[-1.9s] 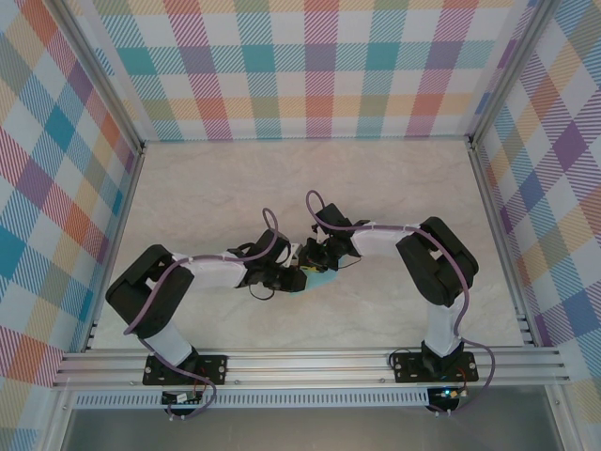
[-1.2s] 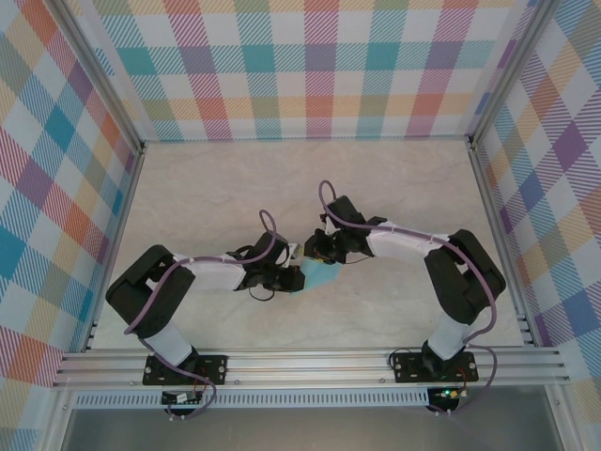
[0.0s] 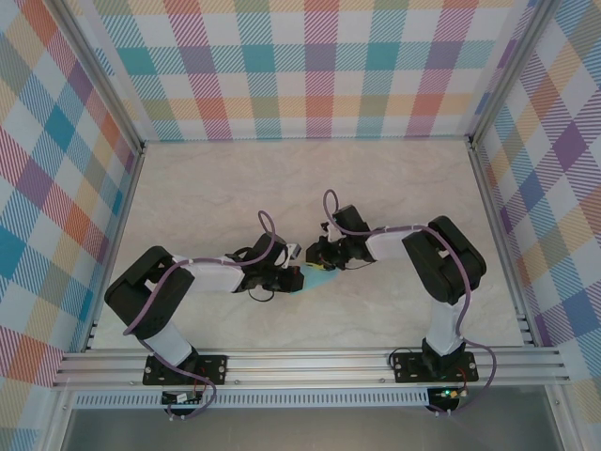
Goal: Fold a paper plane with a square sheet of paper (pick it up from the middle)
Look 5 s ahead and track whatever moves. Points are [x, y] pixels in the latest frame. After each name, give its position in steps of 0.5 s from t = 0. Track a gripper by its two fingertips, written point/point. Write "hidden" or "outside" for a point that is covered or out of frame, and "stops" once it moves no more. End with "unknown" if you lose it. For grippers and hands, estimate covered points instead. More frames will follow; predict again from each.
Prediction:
robot's left gripper: [302, 285]/[303, 285] [302, 285]/[302, 285] [302, 285]/[302, 285] [302, 285]/[302, 285] [302, 285]/[303, 285] [302, 285]/[302, 285] [302, 285]/[302, 285] [302, 284]/[302, 284] [301, 285]/[301, 285] [295, 289]/[295, 289] [280, 302]/[282, 302]
robot's right gripper: [306, 261]/[309, 263] [317, 249]/[321, 251] [331, 237]/[335, 240] [333, 233]/[338, 237] [303, 266]/[307, 269] [310, 261]/[314, 264] [325, 246]/[330, 250] [344, 235]/[352, 240] [308, 256]/[316, 259] stops

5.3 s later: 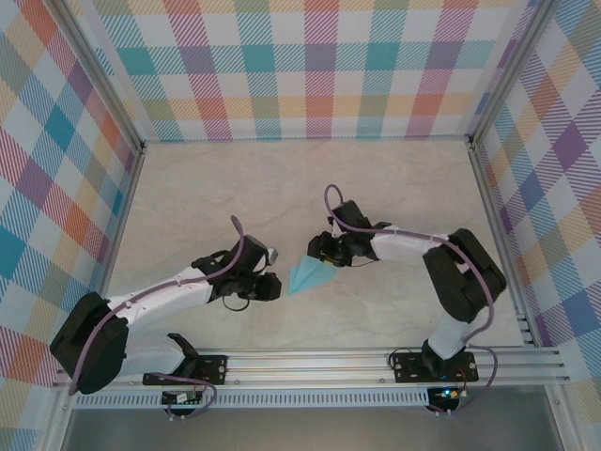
robot's left gripper: [275, 291]/[278, 292] [293, 272]/[300, 273] [303, 275]/[308, 275] [304, 280]/[305, 279] [305, 273]/[309, 271] [286, 278]/[295, 277] [285, 287]/[296, 286] [288, 286]/[298, 285] stops
robot's right gripper: [309, 254]/[320, 258] [335, 255]/[362, 266] [332, 269]/[358, 280] [325, 272]/[350, 283] [323, 269]/[347, 282] [322, 269]/[345, 282] [319, 269]/[341, 282] [318, 267]/[337, 281] stops

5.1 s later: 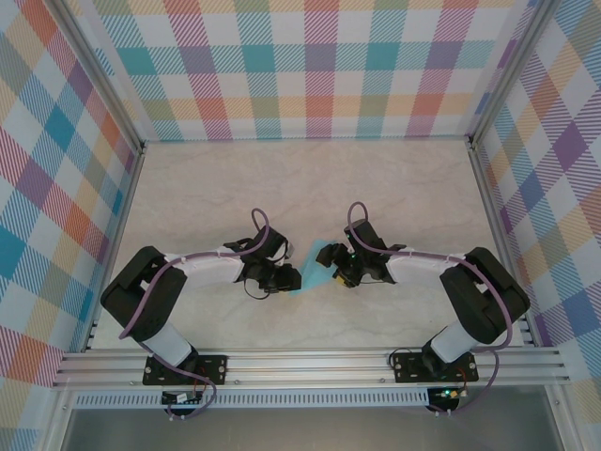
light blue folded paper: [316, 266] [316, 266] [316, 266] [316, 266] [316, 266] [315, 262] [313, 261] [311, 262] [309, 262] [305, 262] [303, 261]
robot's left gripper: [292, 288]/[299, 287] [293, 288]/[299, 288] [295, 288]/[300, 287] [296, 287]/[297, 287] [297, 282]/[297, 282] [297, 276]/[297, 276] [290, 277]/[291, 276] [289, 277]/[291, 277] [291, 278]/[293, 277] [286, 278]/[291, 275] [278, 279]/[289, 275]
robot's right gripper: [318, 262]/[333, 275] [322, 263]/[337, 276] [318, 262]/[334, 275] [320, 262]/[335, 274] [322, 260]/[339, 273] [321, 258]/[338, 273] [320, 257]/[339, 276] [314, 261]/[333, 282] [305, 253]/[322, 271] stops

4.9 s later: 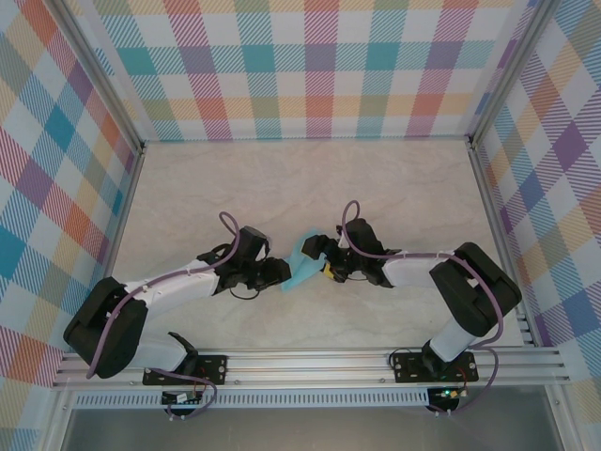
light blue folded paper: [303, 261] [302, 262] [301, 261] [300, 259] [298, 259] [297, 259] [297, 257] [297, 257] [300, 256] [299, 251] [297, 250]
robot's left gripper: [279, 279]/[288, 275] [278, 278]/[288, 276] [278, 278]/[289, 276] [276, 275]/[289, 275] [280, 276]/[286, 275] [271, 272]/[287, 272] [268, 269]/[284, 269] [276, 269]/[288, 269] [284, 272]/[289, 272] [287, 268]/[288, 268] [286, 267]/[287, 267]
robot's right gripper: [301, 252]/[319, 268] [300, 254]/[318, 269] [299, 254]/[316, 268] [297, 252]/[314, 266] [297, 254]/[312, 266] [296, 254]/[312, 266] [296, 254]/[312, 266] [296, 254]/[312, 266] [296, 254]/[312, 266] [295, 254]/[309, 265] [293, 255]/[303, 262]

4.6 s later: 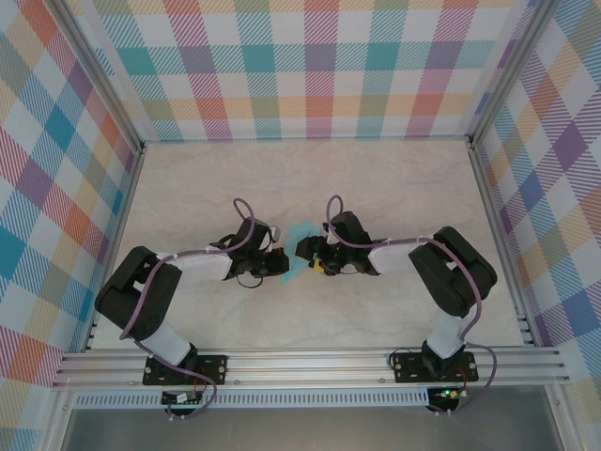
light blue folded paper: [299, 250] [296, 250] [294, 249] [292, 249] [291, 249] [286, 248] [286, 248] [286, 248] [290, 246] [329, 246] [326, 256]
robot's left gripper: [287, 266]/[288, 266] [286, 266]/[288, 266] [286, 268]/[287, 267] [285, 269]/[287, 268] [281, 271]/[286, 267] [278, 271]/[280, 270] [280, 271]/[282, 270] [280, 271]/[282, 270] [275, 274]/[282, 270] [253, 267]/[264, 262] [238, 273]/[250, 268]
robot's right gripper: [294, 255]/[308, 265] [292, 255]/[303, 261] [290, 252]/[298, 257] [289, 253]/[293, 255] [292, 256]/[294, 257] [285, 252]/[293, 257] [279, 251]/[287, 255] [282, 255]/[285, 256] [288, 255]/[289, 255] [327, 246]/[327, 246] [350, 262]/[351, 261]

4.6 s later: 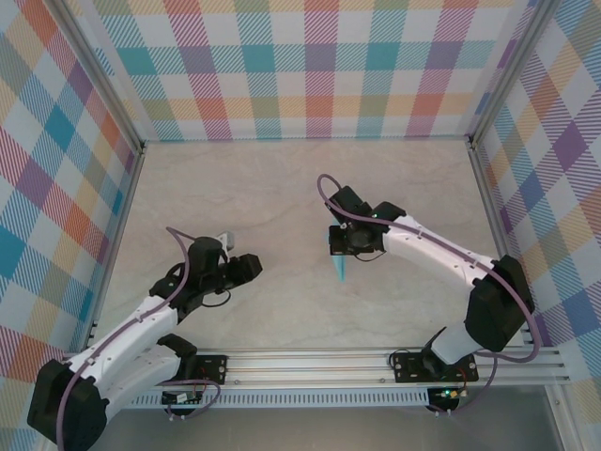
light blue folded paper: [338, 246] [323, 258] [308, 270] [295, 280] [295, 280] [302, 279] [307, 278] stops
robot's left gripper: [248, 268]/[260, 263] [235, 273]/[248, 267] [229, 275]/[243, 269] [234, 276]/[248, 271] [239, 279]/[253, 274] [249, 282]/[263, 276] [265, 284]/[282, 279] [278, 289]/[294, 282] [286, 286]/[298, 279] stops
robot's right gripper: [339, 246]/[340, 246] [342, 265]/[344, 265] [299, 292]/[314, 284] [301, 282]/[314, 280] [293, 292]/[296, 292] [307, 295]/[311, 295] [311, 293]/[316, 294] [311, 293]/[316, 294] [312, 293]/[316, 294] [314, 287]/[320, 289] [319, 290]/[324, 292]

